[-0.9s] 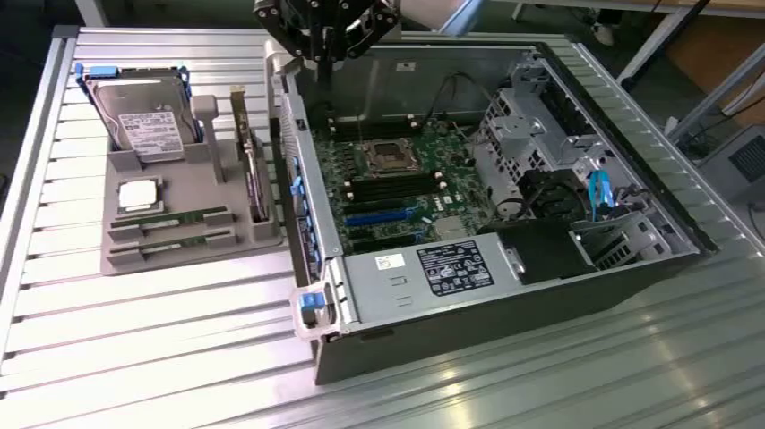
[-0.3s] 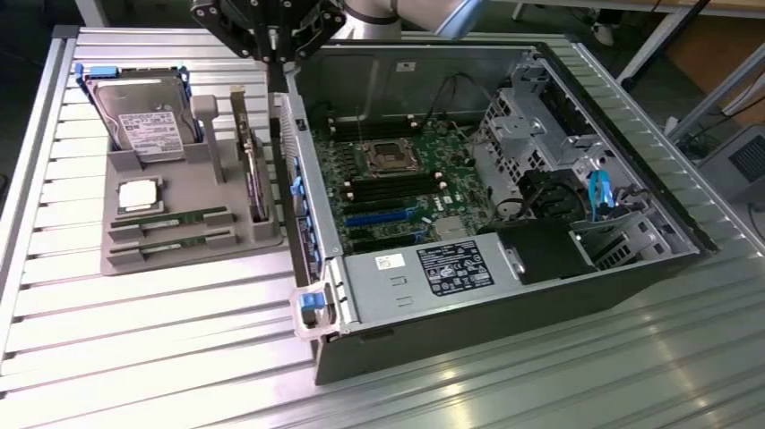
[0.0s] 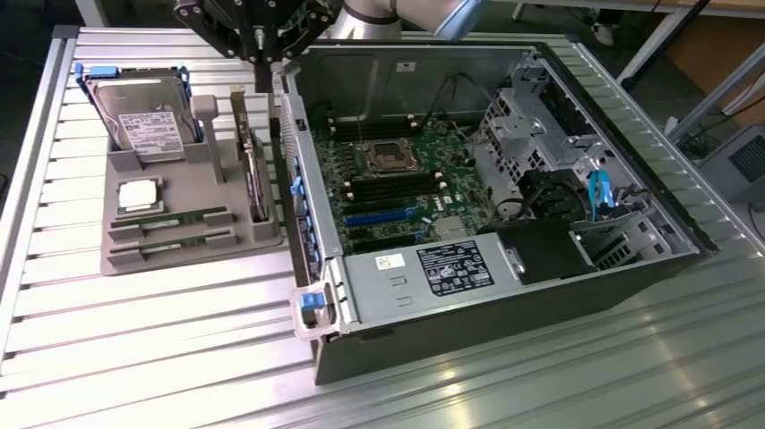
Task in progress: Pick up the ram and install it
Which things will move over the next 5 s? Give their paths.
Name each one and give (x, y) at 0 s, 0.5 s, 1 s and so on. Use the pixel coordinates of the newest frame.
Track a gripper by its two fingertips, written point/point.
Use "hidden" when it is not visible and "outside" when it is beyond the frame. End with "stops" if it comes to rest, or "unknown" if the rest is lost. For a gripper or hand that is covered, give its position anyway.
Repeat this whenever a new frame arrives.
black robot gripper: (261, 92)/(268, 92) (225, 93)/(234, 93) (198, 96)/(206, 95) (184, 106)/(193, 105) (182, 119)/(190, 118) (182, 121)/(190, 120) stops

